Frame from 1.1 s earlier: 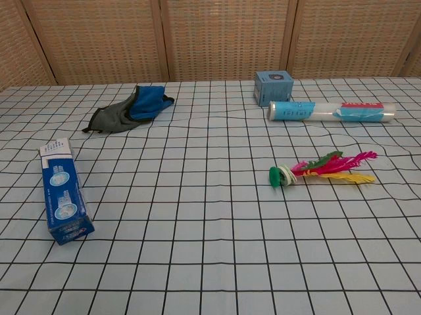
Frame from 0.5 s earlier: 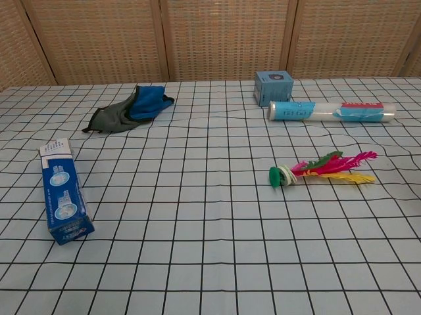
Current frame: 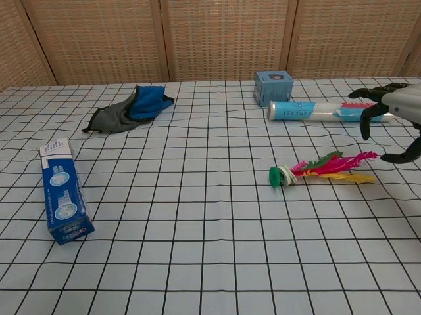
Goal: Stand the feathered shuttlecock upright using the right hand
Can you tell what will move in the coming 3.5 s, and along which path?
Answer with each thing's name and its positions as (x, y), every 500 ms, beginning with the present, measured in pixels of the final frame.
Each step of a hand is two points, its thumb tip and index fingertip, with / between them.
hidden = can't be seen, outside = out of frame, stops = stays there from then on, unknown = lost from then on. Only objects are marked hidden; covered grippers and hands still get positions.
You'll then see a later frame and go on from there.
colorful feathered shuttlecock: (322, 169) (322, 169) (322, 169) (323, 163) (337, 138) (355, 120) (349, 124) (349, 122)
right robot hand: (381, 157)/(366, 139) (369, 160)/(358, 147) (363, 158)/(359, 154) (359, 145)/(357, 143) (358, 111)/(356, 109) (359, 93)/(356, 91) (366, 113)/(341, 85) outside

